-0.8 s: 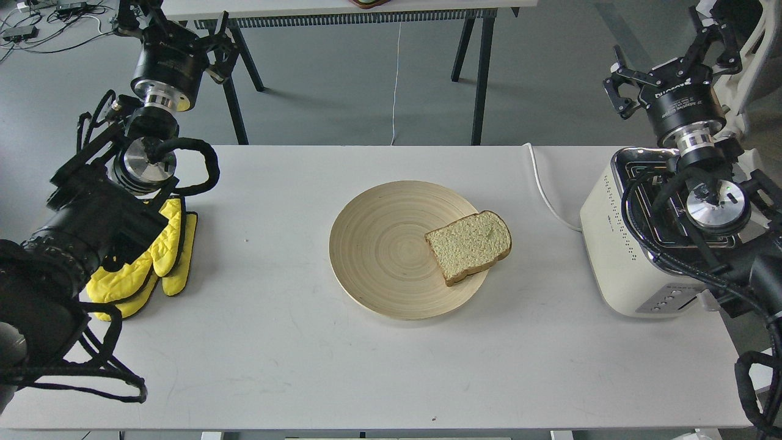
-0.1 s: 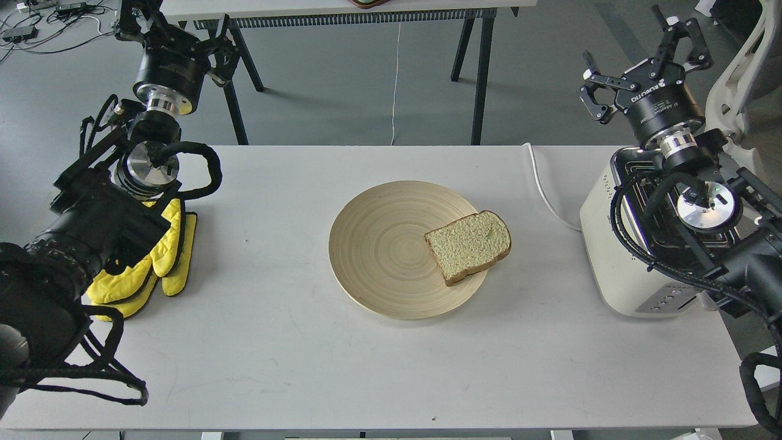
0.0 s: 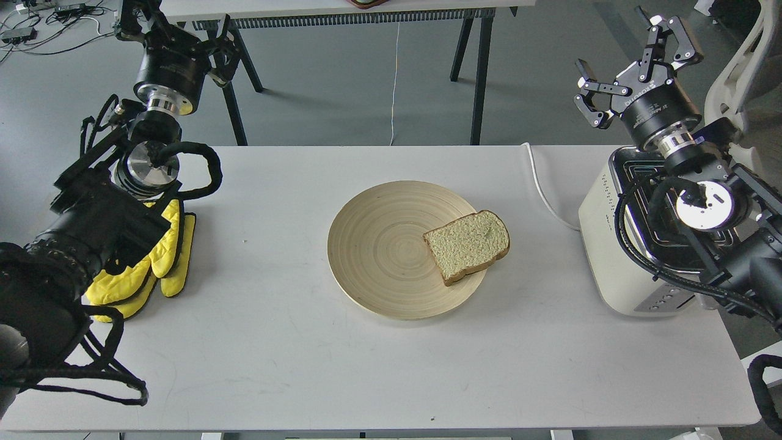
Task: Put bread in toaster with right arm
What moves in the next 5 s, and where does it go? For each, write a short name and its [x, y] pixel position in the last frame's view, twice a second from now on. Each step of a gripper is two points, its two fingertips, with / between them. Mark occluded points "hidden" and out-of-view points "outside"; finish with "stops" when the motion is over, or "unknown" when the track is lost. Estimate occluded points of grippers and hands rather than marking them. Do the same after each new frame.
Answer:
slice of bread: [468, 247] [468, 247] [468, 247] [468, 247] [466, 246] [463, 238] [500, 182] [593, 107] [647, 142] [687, 173] [677, 192]
robot's right gripper: [630, 10]/[577, 59] [501, 114]/[506, 150] [481, 191]/[501, 208] [490, 212]/[513, 227] [486, 224]/[499, 231] [489, 221]/[489, 221] [494, 161]/[494, 161] [657, 44]/[658, 44] [725, 93]/[725, 93] [705, 140]/[706, 140] [686, 141]/[727, 151]

